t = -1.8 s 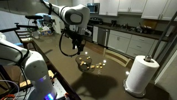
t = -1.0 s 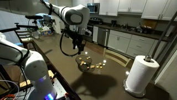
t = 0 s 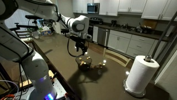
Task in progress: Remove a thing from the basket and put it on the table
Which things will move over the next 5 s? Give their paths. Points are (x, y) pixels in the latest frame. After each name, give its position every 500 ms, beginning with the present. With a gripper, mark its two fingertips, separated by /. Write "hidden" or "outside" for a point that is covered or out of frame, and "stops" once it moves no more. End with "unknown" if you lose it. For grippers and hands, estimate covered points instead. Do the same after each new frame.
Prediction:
gripper: (83, 55)/(78, 52) (86, 58)/(81, 55) (88, 62)/(83, 59) (88, 65)/(83, 61) (89, 66)/(84, 63) (90, 67)/(85, 64) (89, 67)/(85, 64) (89, 68)/(84, 65) (87, 69)/(85, 67) (88, 69)/(85, 67) (90, 69)/(85, 66)

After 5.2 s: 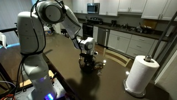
small yellow snack piece: hidden hidden (92, 69) (94, 70) hidden hidden hidden hidden (92, 65) (89, 60) (87, 57)
black wire mesh basket: (87, 64) (88, 64) (88, 64) (90, 65) stops
gripper: (91, 69)/(86, 67) (92, 69)/(88, 68) (92, 69)/(89, 68) (95, 69)/(90, 68) (95, 71)/(89, 69) (94, 71)/(90, 70) (94, 70)/(93, 70) (93, 69)/(92, 69) (91, 66)/(90, 66) (89, 61)/(89, 61) (87, 56)/(87, 56)

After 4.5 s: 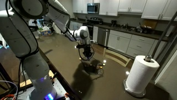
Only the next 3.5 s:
small yellow snack piece: (89, 59) (87, 57) (85, 54) (83, 53) (83, 55) (86, 58) stops
gripper: (89, 61)/(89, 61) (87, 55)/(87, 55) (85, 51)/(84, 51) (83, 53)/(83, 53) (82, 54)/(82, 54) (83, 54)/(81, 54) (84, 54)/(79, 53) (85, 53)/(79, 53)

